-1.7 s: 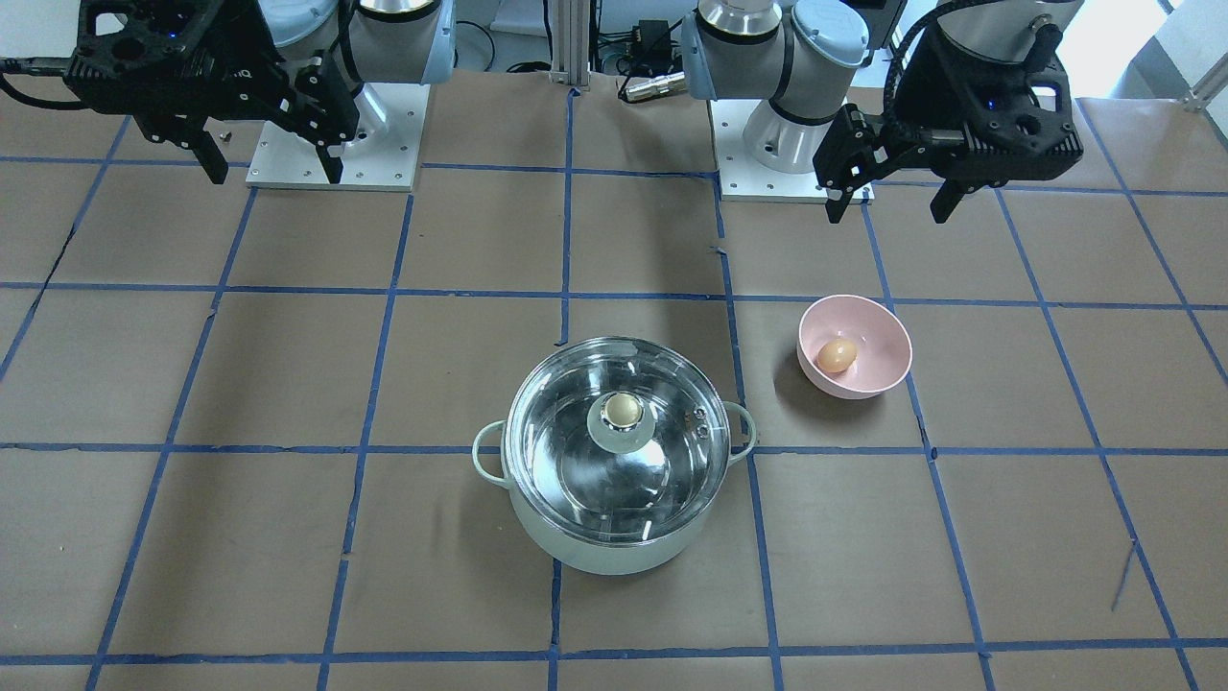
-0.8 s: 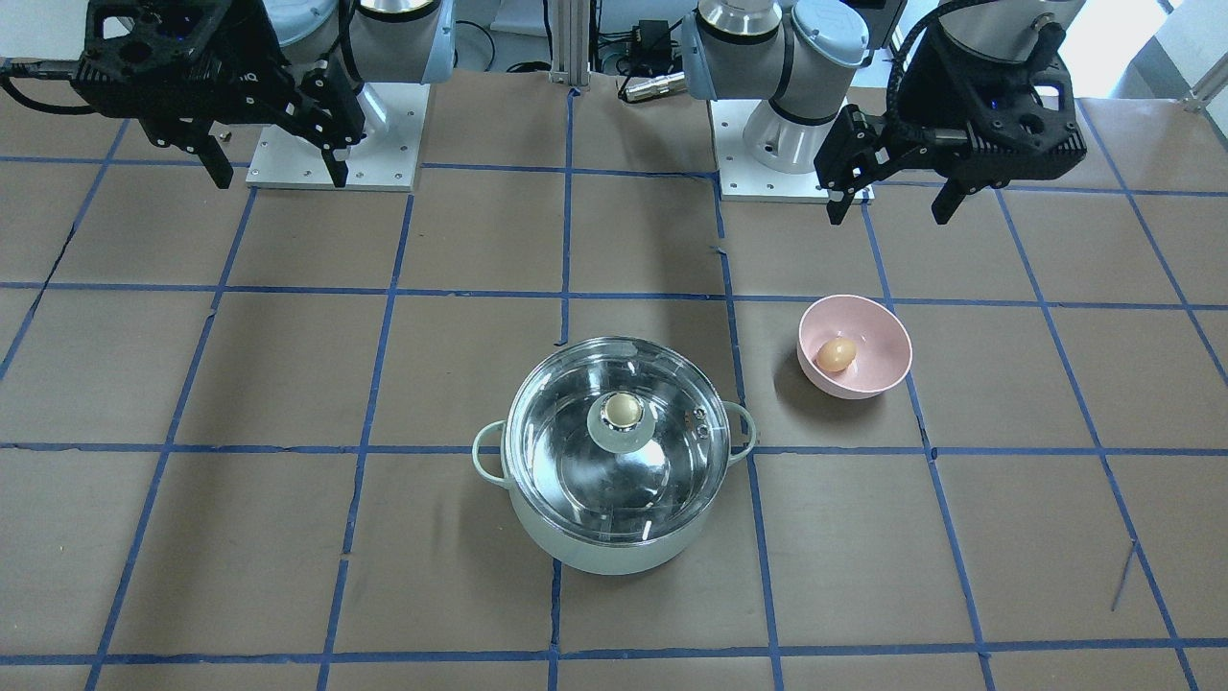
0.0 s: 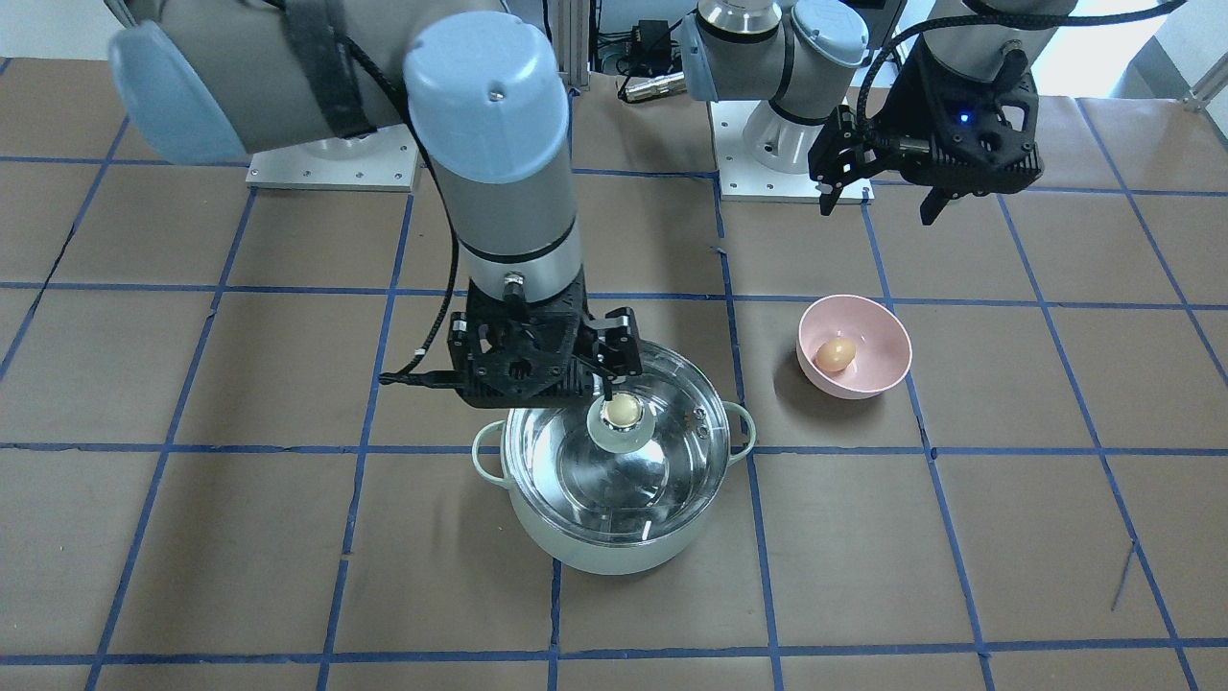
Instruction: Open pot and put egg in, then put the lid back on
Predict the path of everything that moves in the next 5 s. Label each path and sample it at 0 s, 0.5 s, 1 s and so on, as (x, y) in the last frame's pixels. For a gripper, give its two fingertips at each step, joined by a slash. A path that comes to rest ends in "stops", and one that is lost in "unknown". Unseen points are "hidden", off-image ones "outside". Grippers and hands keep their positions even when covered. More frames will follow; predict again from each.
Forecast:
glass pot lid: (616, 436) (616, 436) (616, 436) (594, 425) (548, 402) (503, 379) (424, 343) (344, 307) (277, 276) stops
robot's left gripper: (920, 220)/(828, 211) (936, 251)/(857, 239) (928, 271)/(859, 254) (900, 305)/(836, 289) (886, 329)/(823, 310) (883, 337)/(822, 313) (882, 344)/(822, 319) (881, 351)/(823, 321) (878, 360)/(822, 329) stops
robot's right gripper: (605, 395)/(510, 396) (666, 417)/(580, 414) (671, 417)/(594, 416) (648, 432)/(603, 432) (645, 429)/(598, 430) (539, 365)/(487, 363) (376, 279)/(322, 281) (301, 254)/(244, 256) stops

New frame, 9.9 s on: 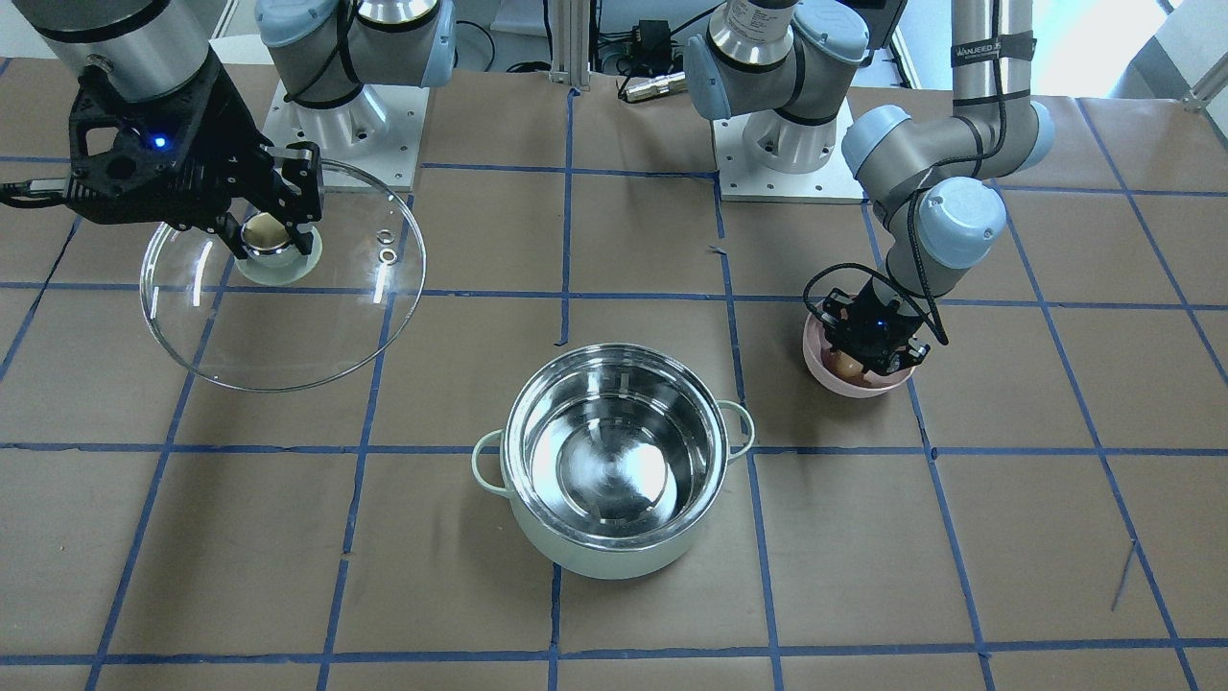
glass pot lid: (284, 274) (284, 274) (284, 274) (284, 274) (284, 274) (284, 274) (287, 277) (311, 300) (335, 324) (485, 396) (578, 438)
brown egg: (848, 361) (851, 361) (818, 377) (705, 427) (624, 465) (599, 481) (577, 496) (572, 499) stops
robot's left gripper: (864, 367)/(836, 350) (876, 372)/(845, 357) (852, 364)/(813, 351) (721, 424)/(680, 418) (643, 459)/(603, 455) (615, 474)/(576, 470) (660, 450)/(583, 440) (793, 358)/(707, 349) (883, 239)/(795, 229) (920, 194)/(827, 187) (951, 194)/(858, 192)
robot's right gripper: (306, 250)/(250, 253) (306, 249)/(250, 253) (306, 249)/(250, 253) (306, 249)/(250, 253) (306, 249)/(250, 253) (306, 249)/(250, 252) (306, 249)/(250, 253) (307, 249)/(250, 253) (347, 287)/(288, 293) (530, 389)/(475, 394) (626, 416)/(577, 419)

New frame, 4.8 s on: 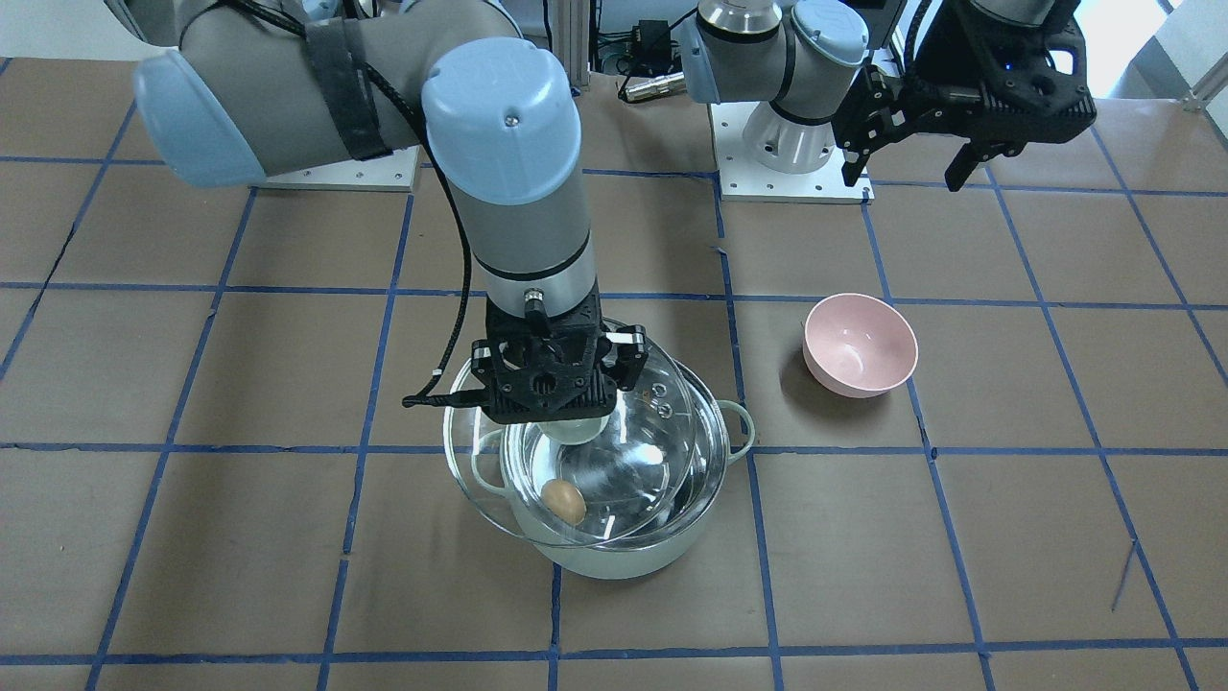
glass pot lid: (572, 438) (585, 439) (599, 440) (613, 441) stops
robot's left gripper: (942, 187)/(849, 183) (954, 196)/(861, 197) (960, 210)/(865, 209) stops
robot's right gripper: (597, 409)/(546, 413) (636, 416)/(587, 420) (640, 418)/(593, 422) (645, 423)/(598, 428) (644, 428)/(598, 433) (645, 430)/(599, 435) (646, 430)/(600, 435) (649, 429)/(597, 434) (661, 421)/(577, 429) (632, 383)/(541, 391) (477, 277)/(374, 277)

